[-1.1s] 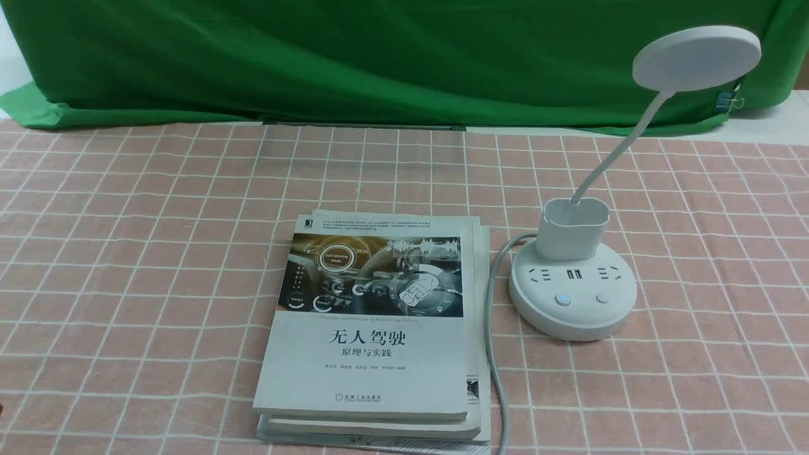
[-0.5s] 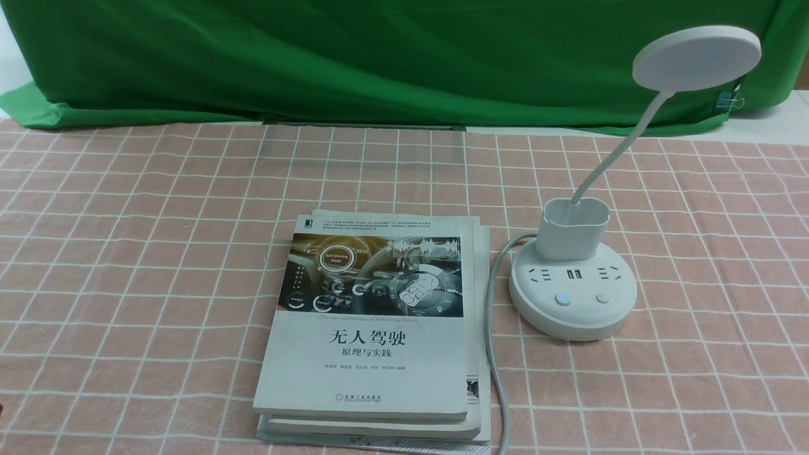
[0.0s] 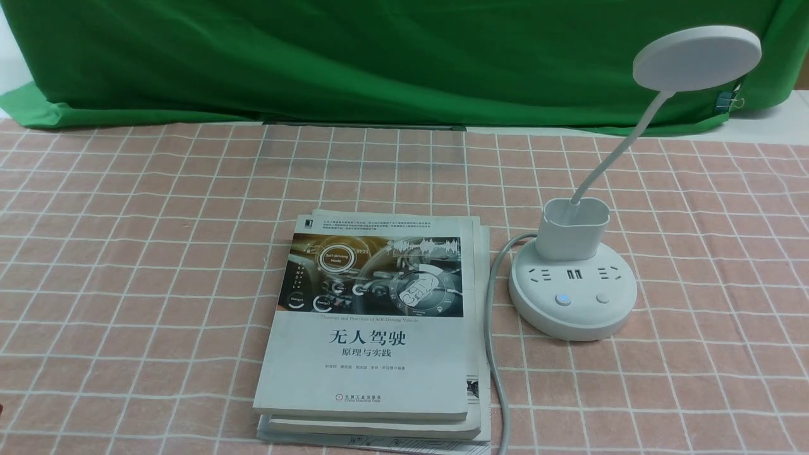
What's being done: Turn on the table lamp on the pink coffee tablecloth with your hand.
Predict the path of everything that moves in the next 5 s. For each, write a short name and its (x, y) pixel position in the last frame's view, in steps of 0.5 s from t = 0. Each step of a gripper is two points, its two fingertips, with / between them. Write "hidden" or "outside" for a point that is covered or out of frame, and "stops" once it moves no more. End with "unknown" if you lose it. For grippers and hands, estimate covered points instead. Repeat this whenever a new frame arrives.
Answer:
robot's right gripper: outside outside (768, 327)/(779, 326) (684, 344)/(688, 343) (616, 279)/(620, 278) (600, 294)/(604, 293) (599, 293)/(603, 293) (599, 299)/(603, 298) (598, 298)/(602, 297) (662, 255)/(667, 255) (756, 313)/(764, 312)

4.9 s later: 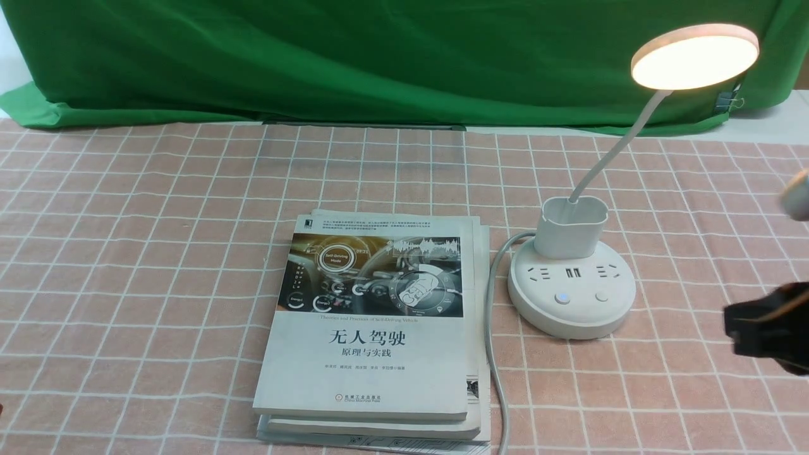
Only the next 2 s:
robot's right gripper: (742, 318)/(749, 318) (777, 291)/(781, 291) outside outside outside

